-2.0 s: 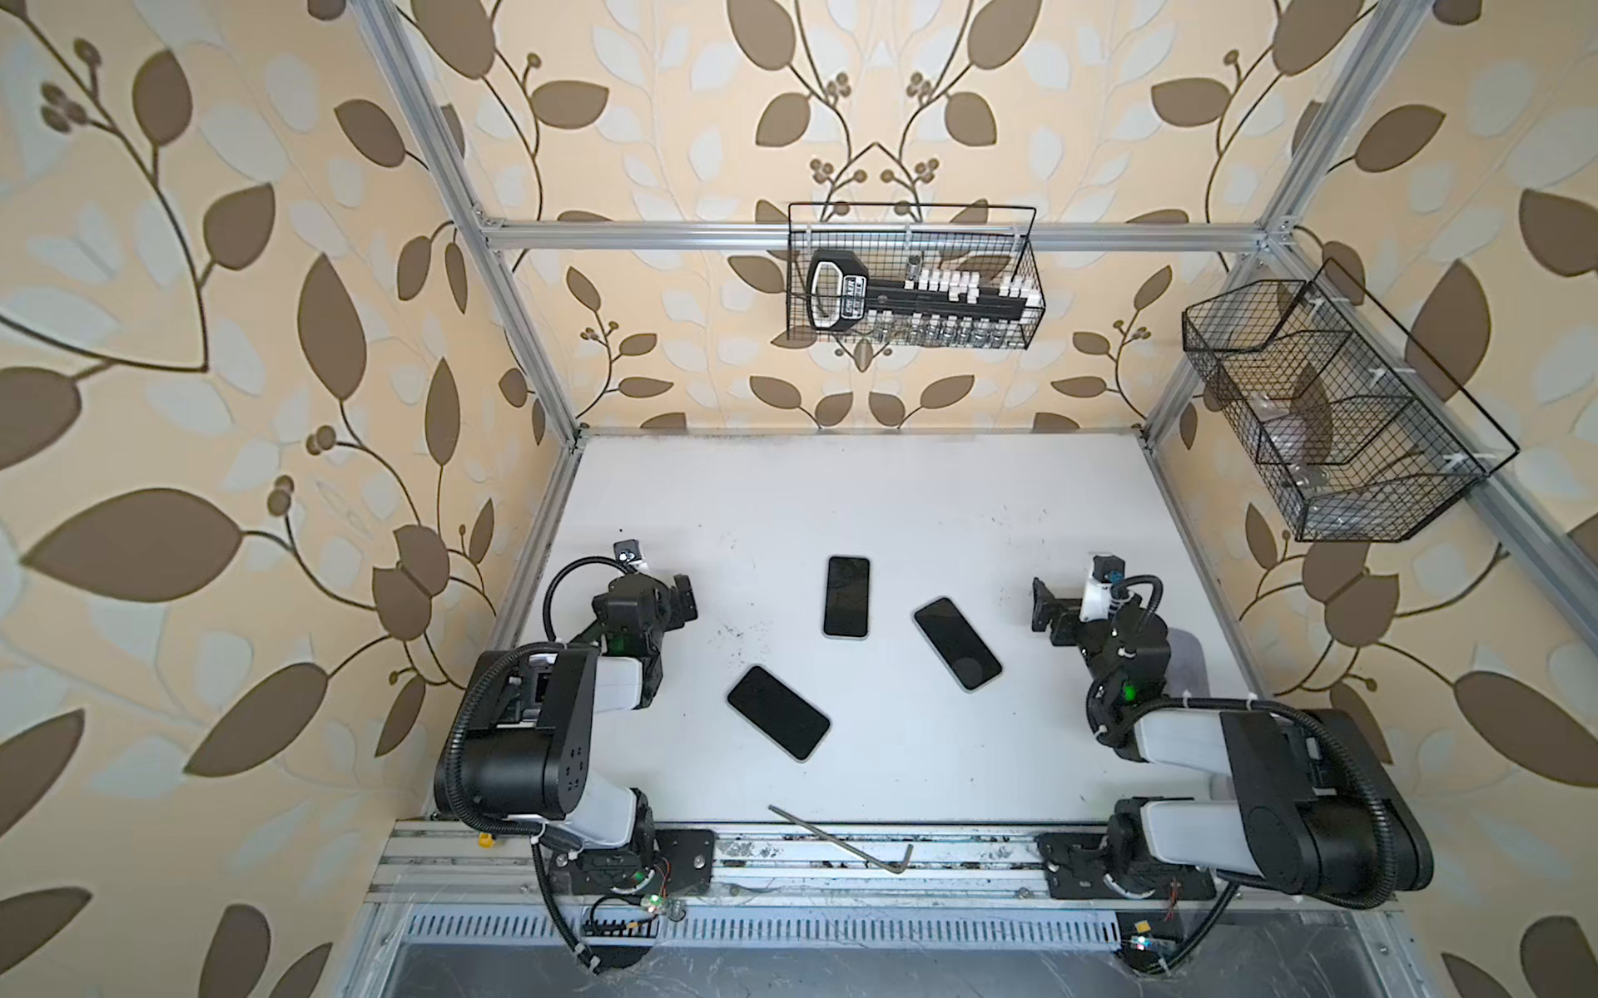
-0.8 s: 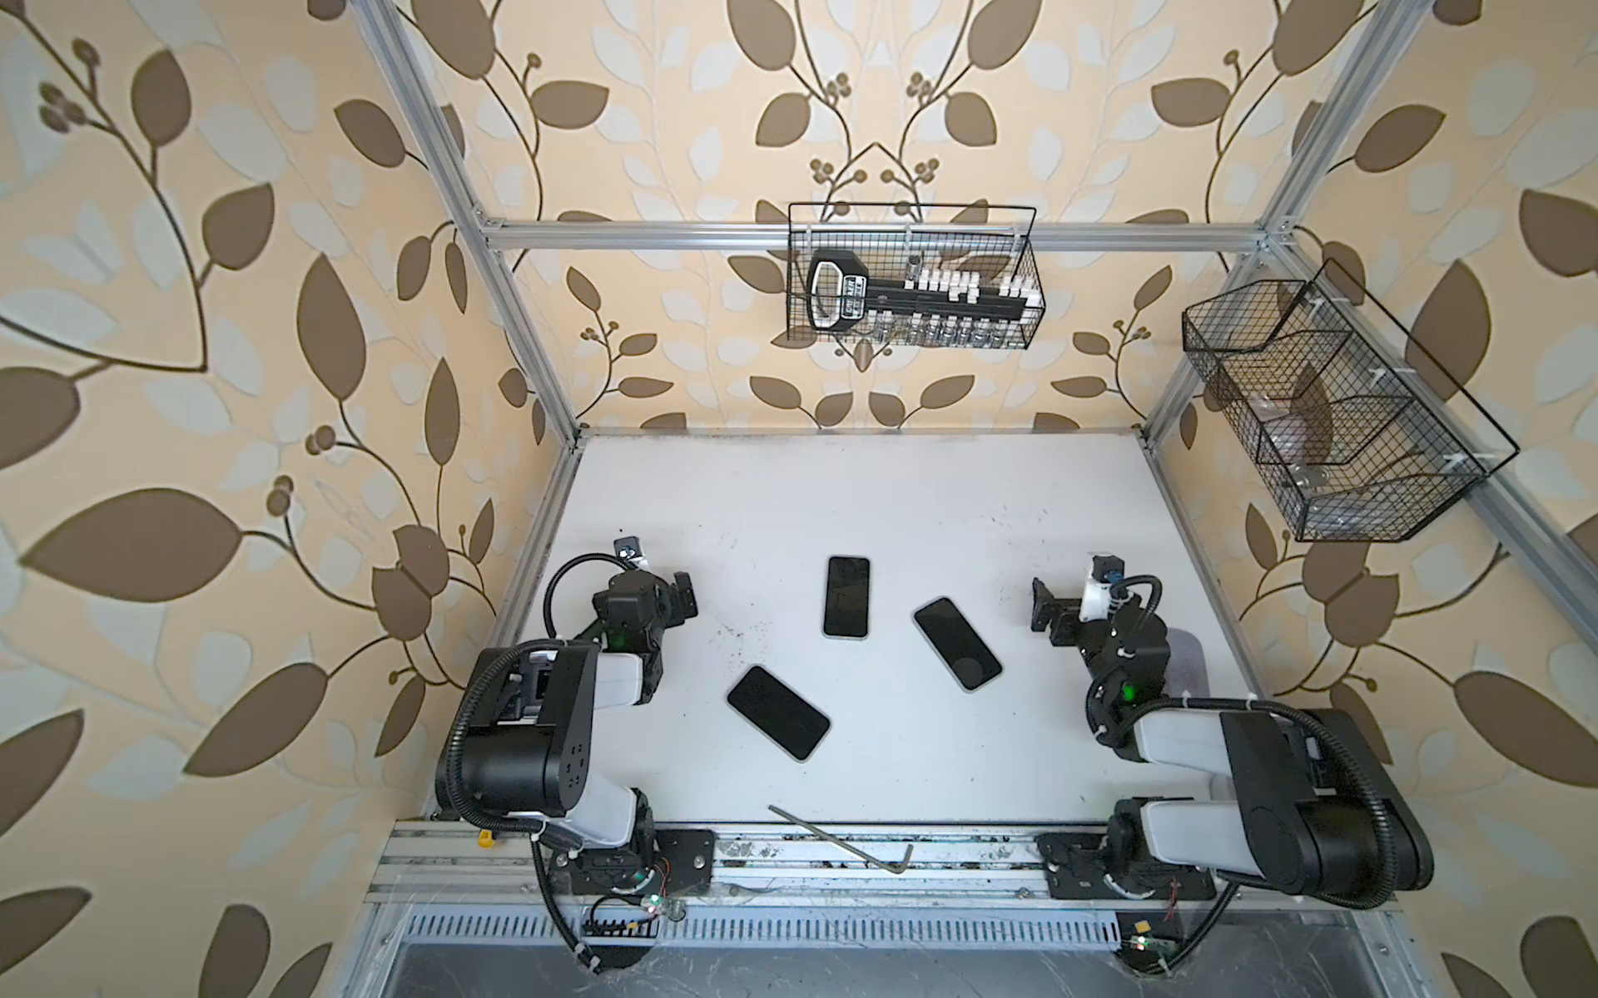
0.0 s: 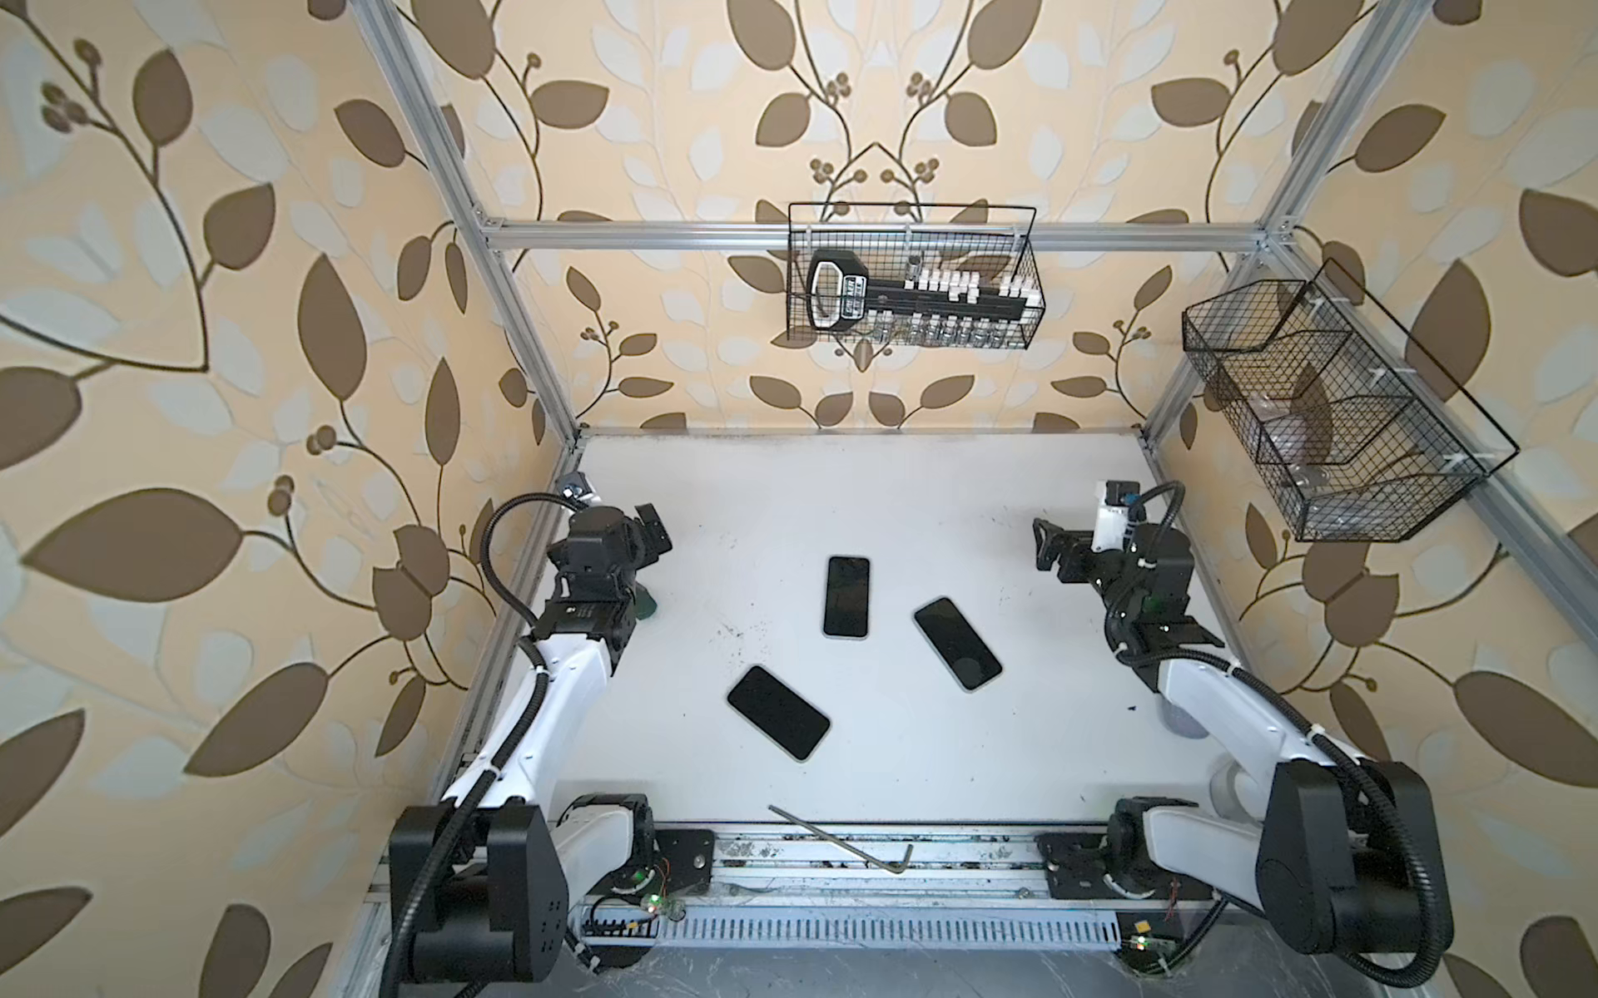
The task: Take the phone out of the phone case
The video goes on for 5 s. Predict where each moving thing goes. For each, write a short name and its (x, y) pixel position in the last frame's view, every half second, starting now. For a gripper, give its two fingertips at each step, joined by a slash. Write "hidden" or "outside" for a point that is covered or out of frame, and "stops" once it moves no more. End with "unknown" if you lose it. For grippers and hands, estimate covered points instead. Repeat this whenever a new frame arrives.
black phone in pale pink case: (956, 644) (956, 644) (956, 644) (956, 644) (956, 644) (956, 644) (955, 645) (955, 643) (936, 612) (922, 603) (916, 596)
left gripper: (662, 536)/(644, 511) (674, 546)/(649, 511) (687, 551)/(657, 516) (689, 561)/(659, 526) (687, 569)/(657, 534) (687, 569)/(657, 534) (690, 569)/(660, 534) (705, 569)/(675, 535) (825, 571)/(799, 542) (895, 580)/(880, 552) (897, 573)/(887, 551)
right gripper: (1036, 546)/(1046, 524) (961, 616)/(974, 586) (941, 664)/(971, 631) (936, 666)/(976, 636) (934, 666)/(976, 639) (934, 666)/(976, 639) (935, 662)/(975, 639) (936, 656)/(975, 636) (917, 626)/(954, 603) (905, 618)/(942, 593) (908, 610)/(937, 584)

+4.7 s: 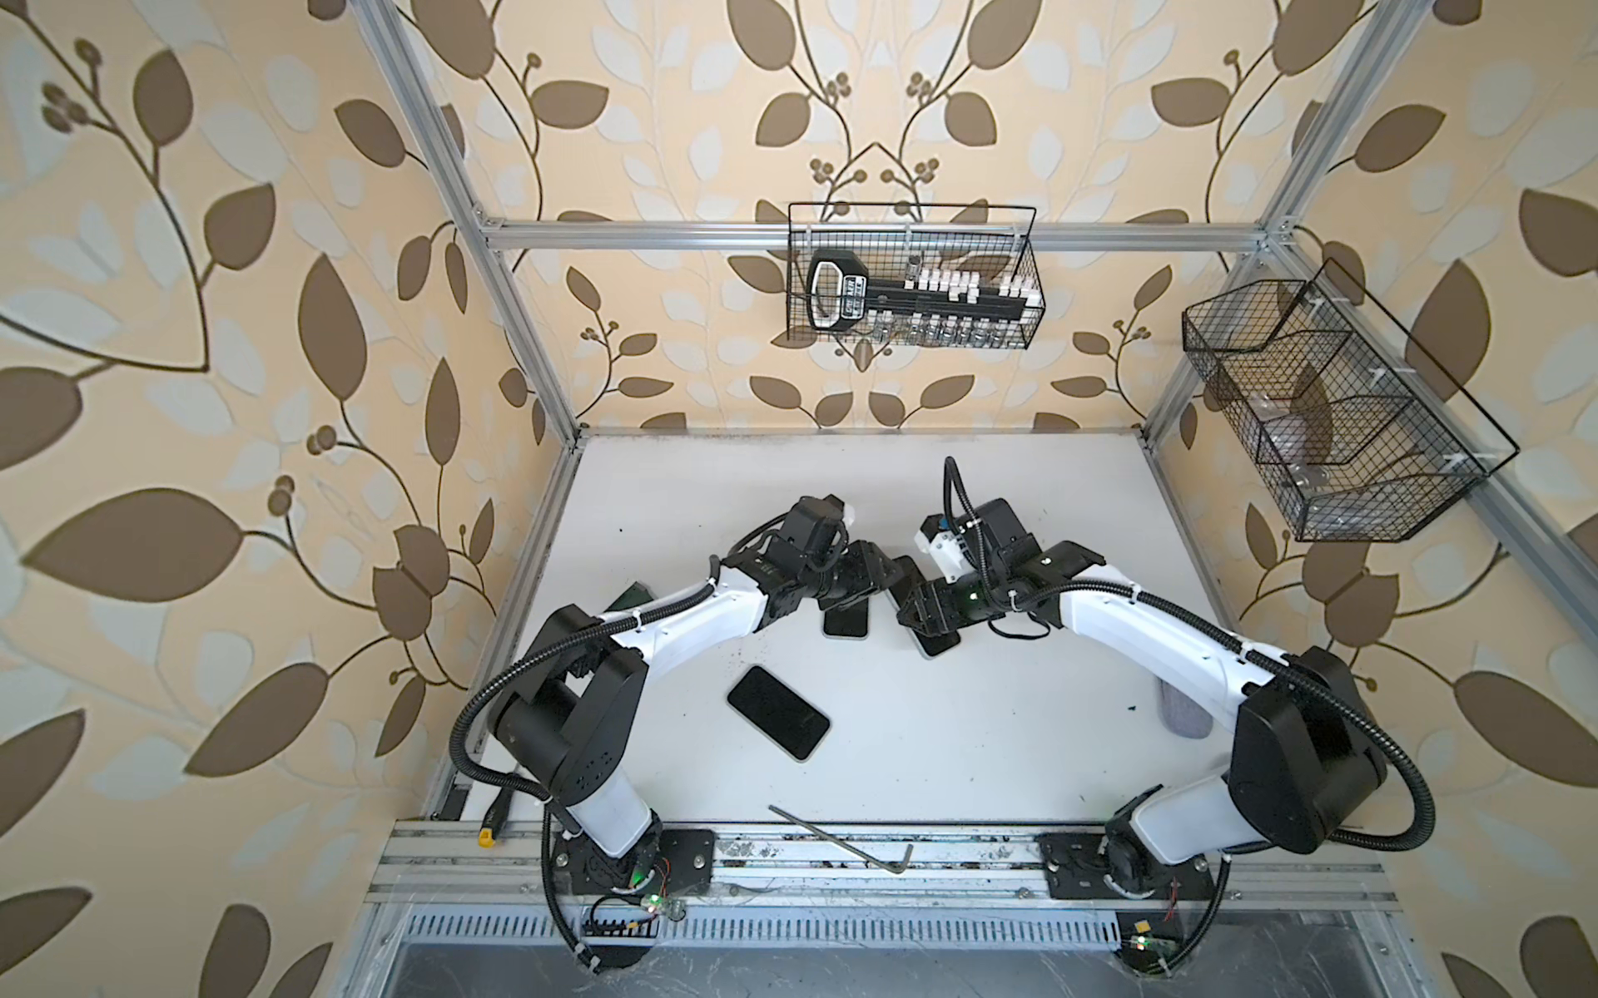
black phone in pale pink case: (921, 606) (913, 589) (905, 571) (886, 522) (875, 496) stops
left gripper: (904, 581)/(891, 556) (892, 567)/(884, 548) (881, 552)/(877, 540) (858, 514)/(855, 504) (845, 492)/(840, 482) stops
right gripper: (904, 619)/(941, 594) (911, 604)/(934, 577) (918, 590)/(927, 561) (929, 572)/(933, 554) (913, 558)/(916, 549) (896, 546)/(898, 539) (895, 538)/(898, 531) stops

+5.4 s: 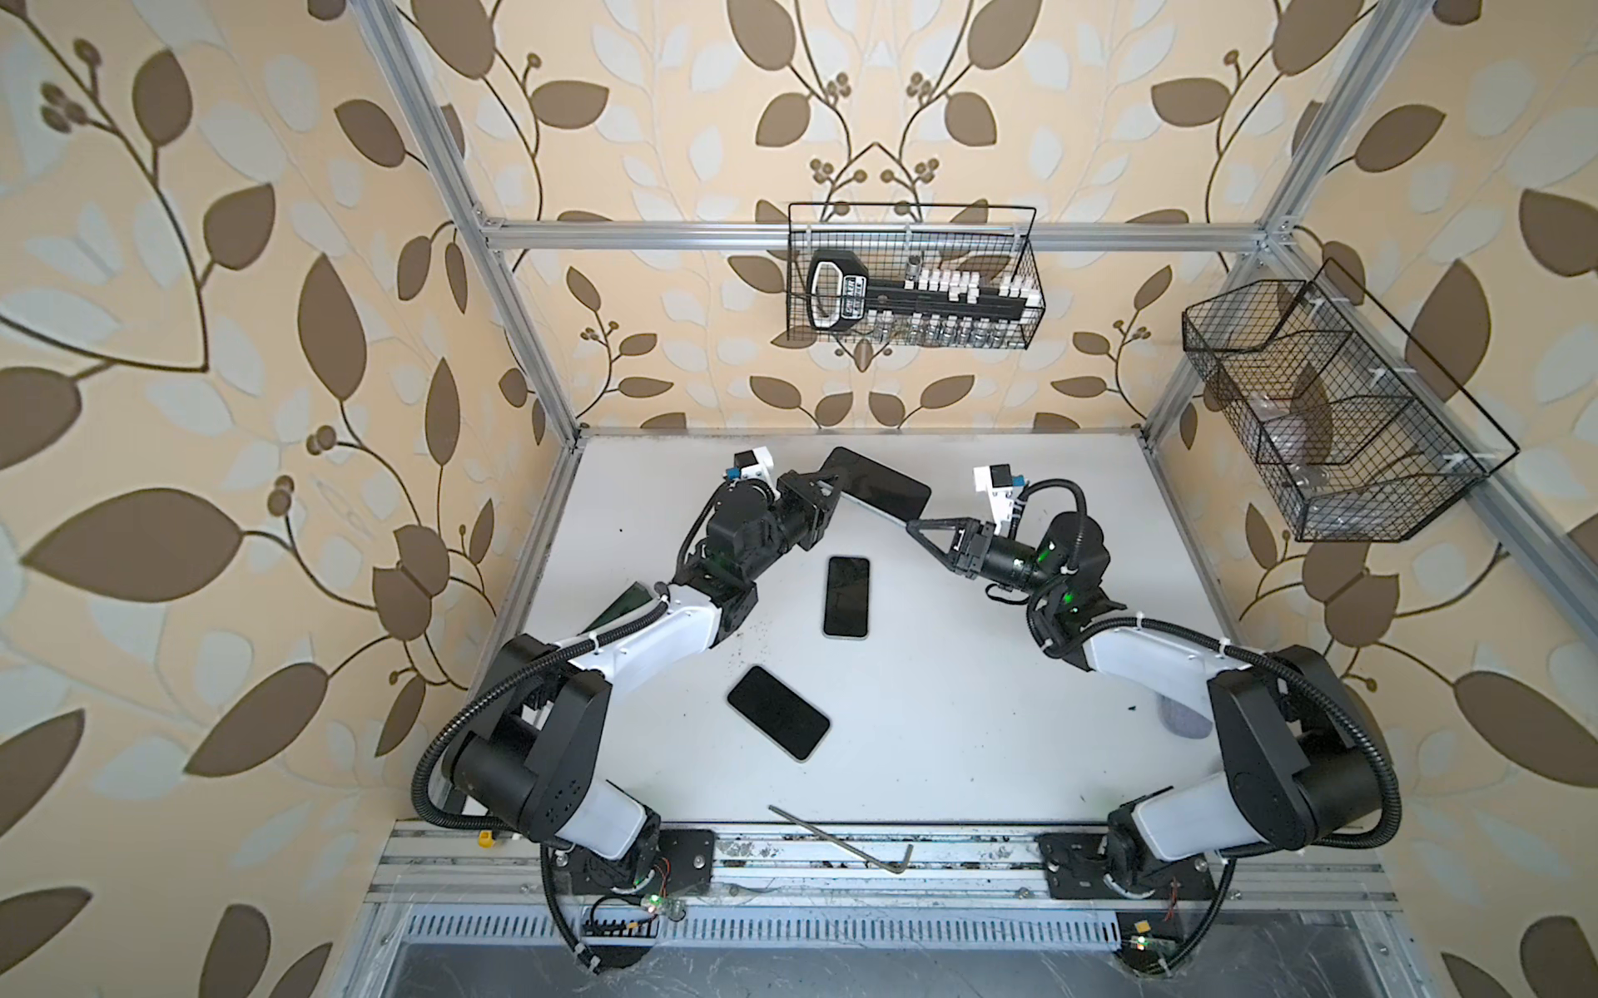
black phone in pale pink case: (876, 484) (874, 488) (883, 489) (866, 457) (869, 499) (876, 516) stops
left gripper: (842, 484)/(839, 474) (839, 486)/(837, 476) (848, 484)/(845, 474) (842, 437)/(842, 429) (861, 467)/(864, 459) (871, 484)/(874, 479) stops
right gripper: (906, 529)/(909, 521) (904, 538)/(907, 528) (913, 556)/(924, 542) (931, 551)/(956, 519) (921, 571)/(941, 529) (906, 591)/(919, 553) (897, 596)/(909, 566) stops

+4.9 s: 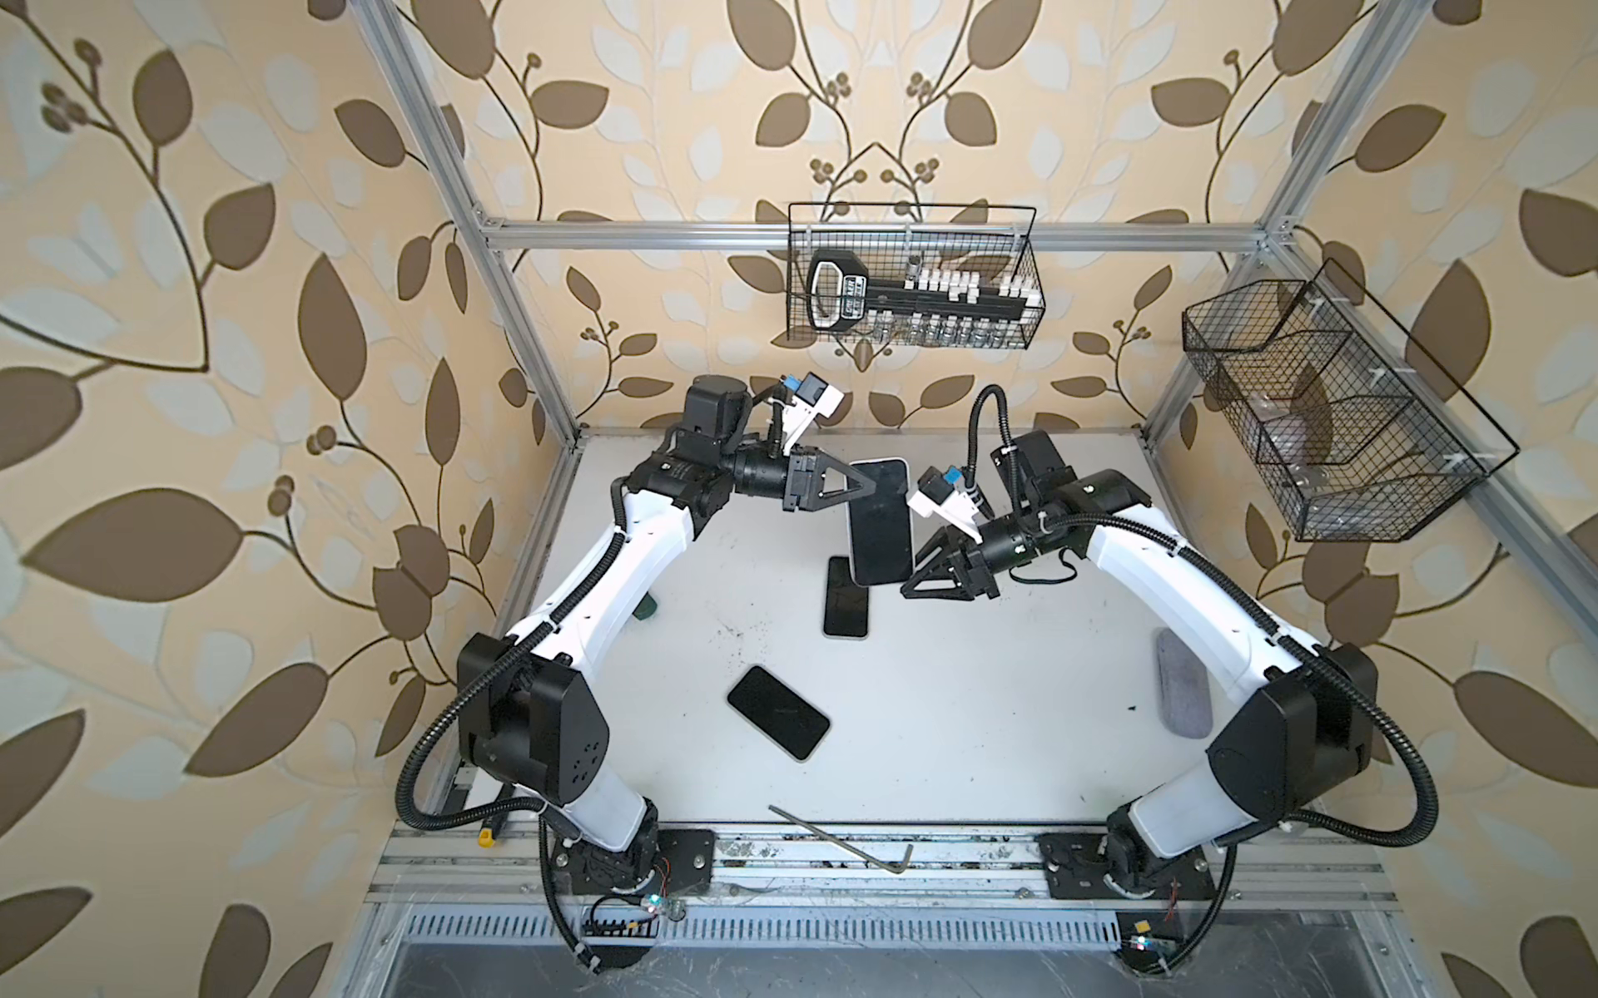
left gripper: (871, 489)/(874, 484) (874, 487)/(876, 482) (874, 487)/(876, 482) (878, 488)/(880, 483) (886, 492)/(889, 487) (894, 494)/(897, 489) (897, 491)/(899, 486) (899, 489)/(902, 484) (902, 489)/(905, 484) (905, 489)/(907, 484) (890, 488)/(891, 483)
right gripper: (901, 594)/(909, 574) (904, 594)/(909, 578) (904, 593)/(909, 581) (905, 594)/(910, 587) (909, 601)/(911, 594) (914, 600)/(916, 593) (914, 596)/(917, 588) (918, 593)/(921, 586) (927, 591)/(930, 583) (936, 588)/(938, 580) (940, 580)/(946, 570)

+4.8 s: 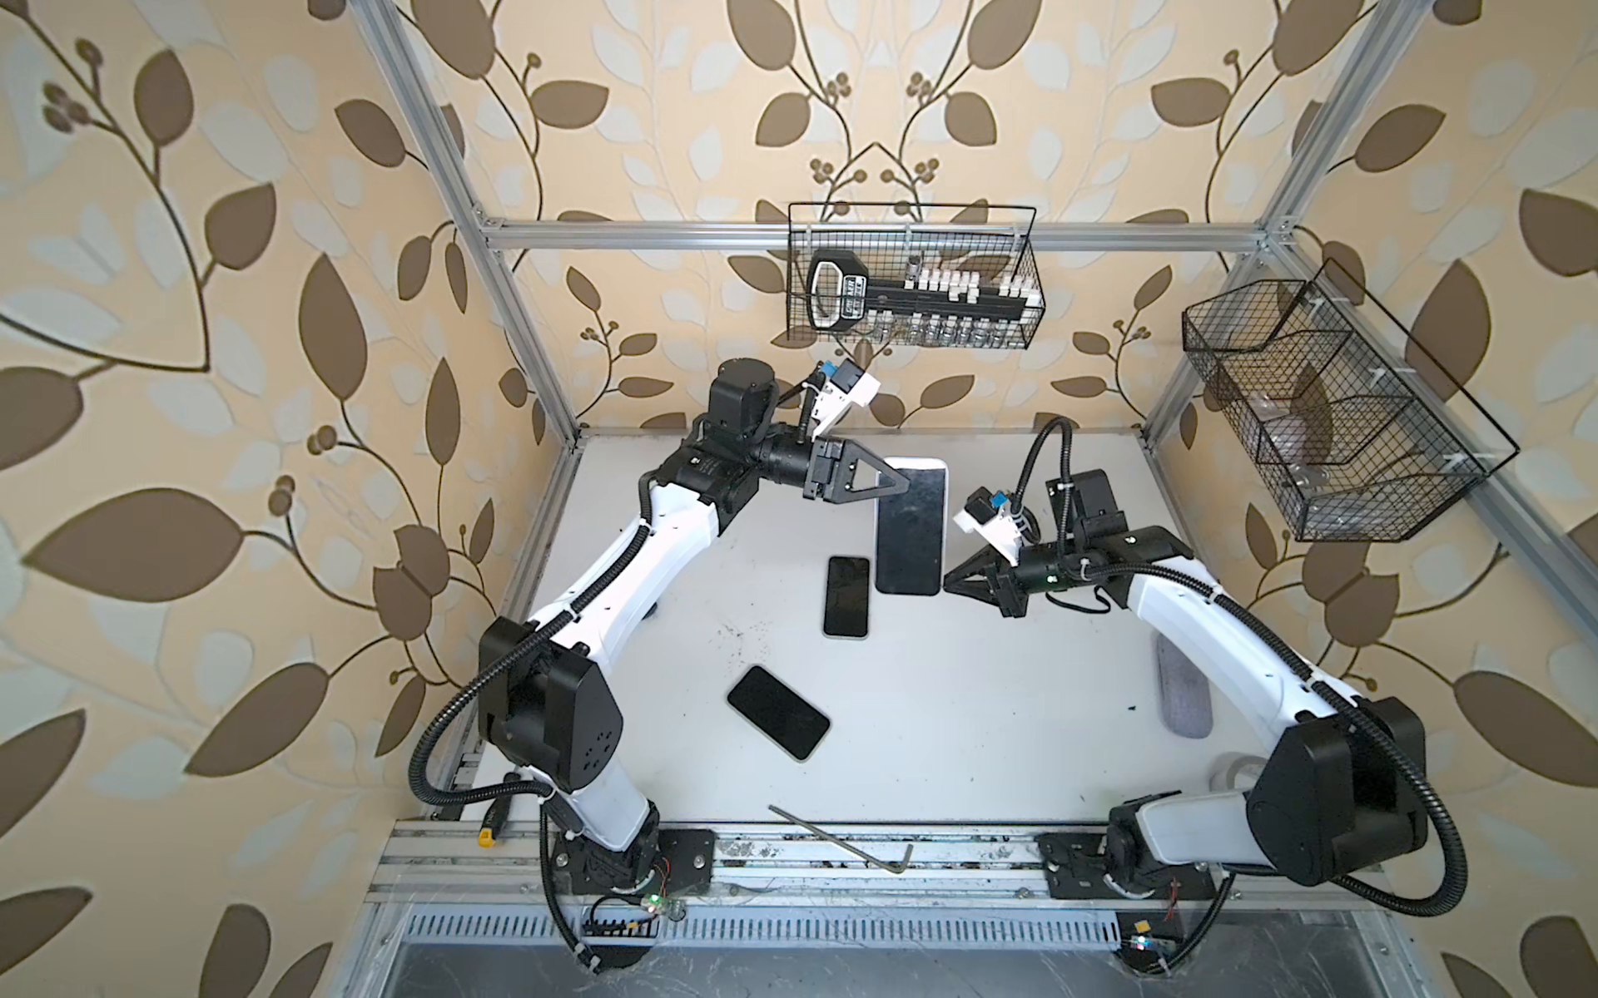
black phone in pale pink case: (911, 526) (880, 513) (849, 500) (825, 489) (829, 488) (834, 487) (852, 492) (856, 486) stops
left gripper: (906, 489)/(909, 484) (865, 487)/(865, 480) (824, 485)/(821, 477) (792, 484)/(787, 474) (796, 485)/(791, 475) (799, 487)/(794, 477) (817, 490)/(812, 480) (821, 483)/(816, 473) stops
right gripper: (941, 586)/(944, 579) (939, 569)/(948, 557) (936, 552)/(953, 536) (932, 538)/(953, 519) (920, 532)/(934, 519) (909, 526)/(916, 519) (908, 520)/(914, 512) (907, 517)/(912, 509) (912, 510)/(917, 503) stops

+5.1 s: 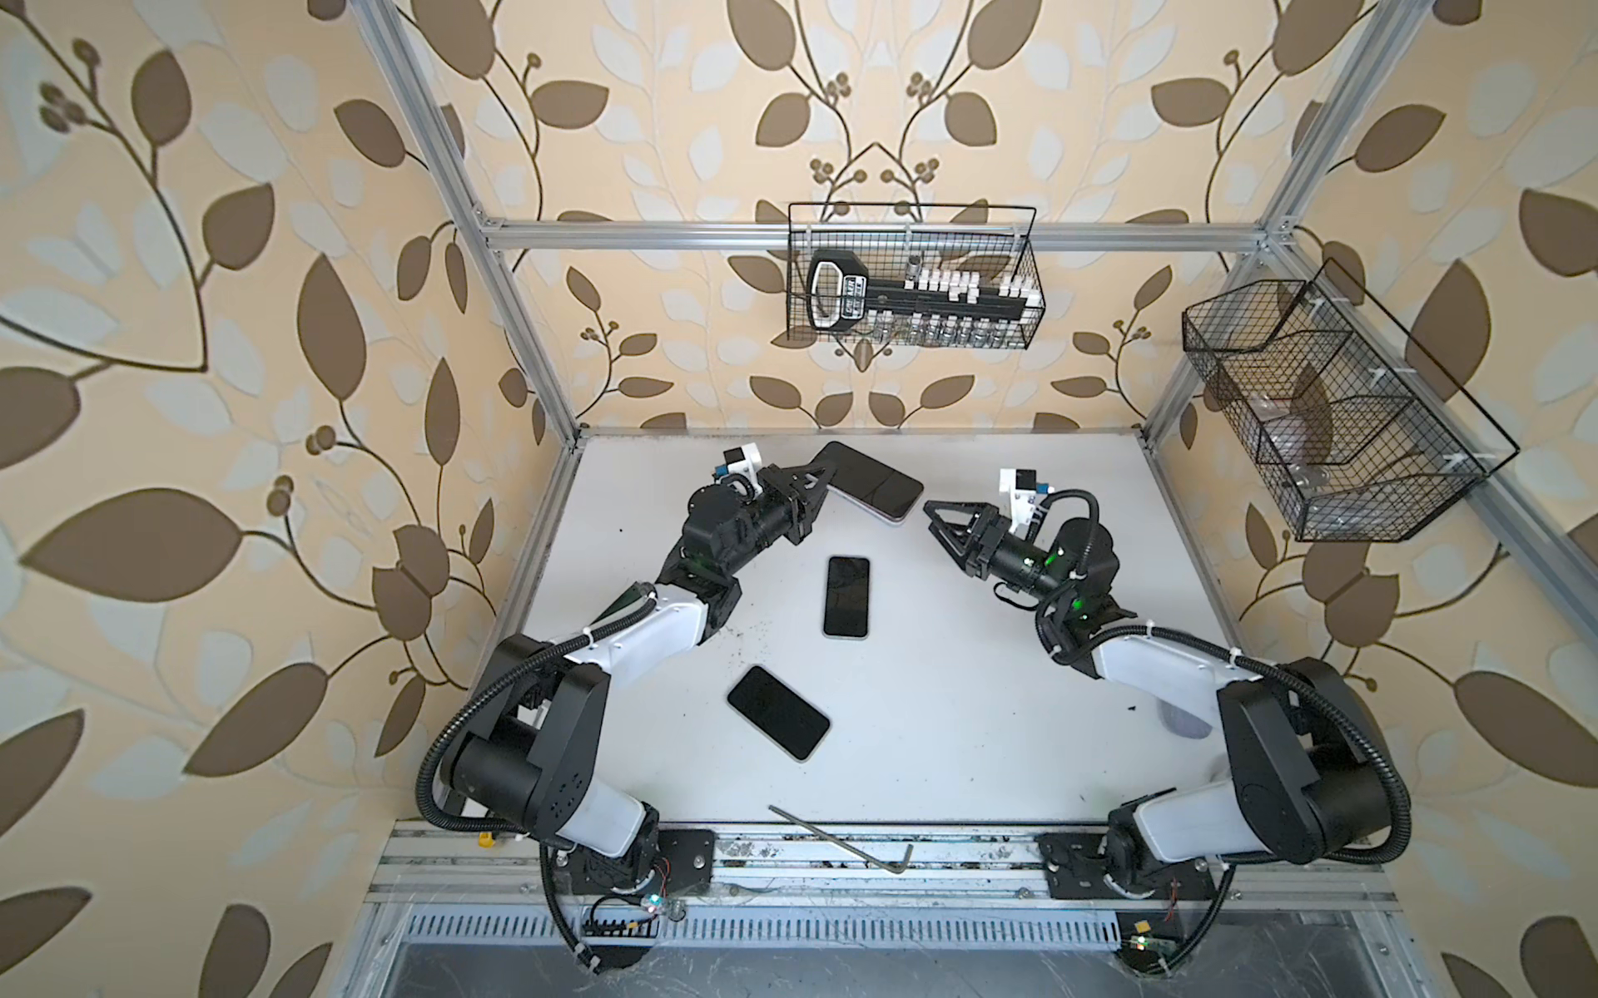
black phone in pale pink case: (866, 482) (872, 481) (874, 477) (877, 478) (882, 472) (896, 476) stops
left gripper: (831, 479)/(826, 469) (837, 478)/(832, 468) (839, 475)/(836, 465) (842, 475)/(839, 465) (847, 469)/(844, 459) (861, 467)/(859, 457) (865, 472)/(863, 454) (865, 479)/(864, 451) (866, 485)/(866, 447) (879, 495)/(869, 449) (894, 506)/(871, 453)

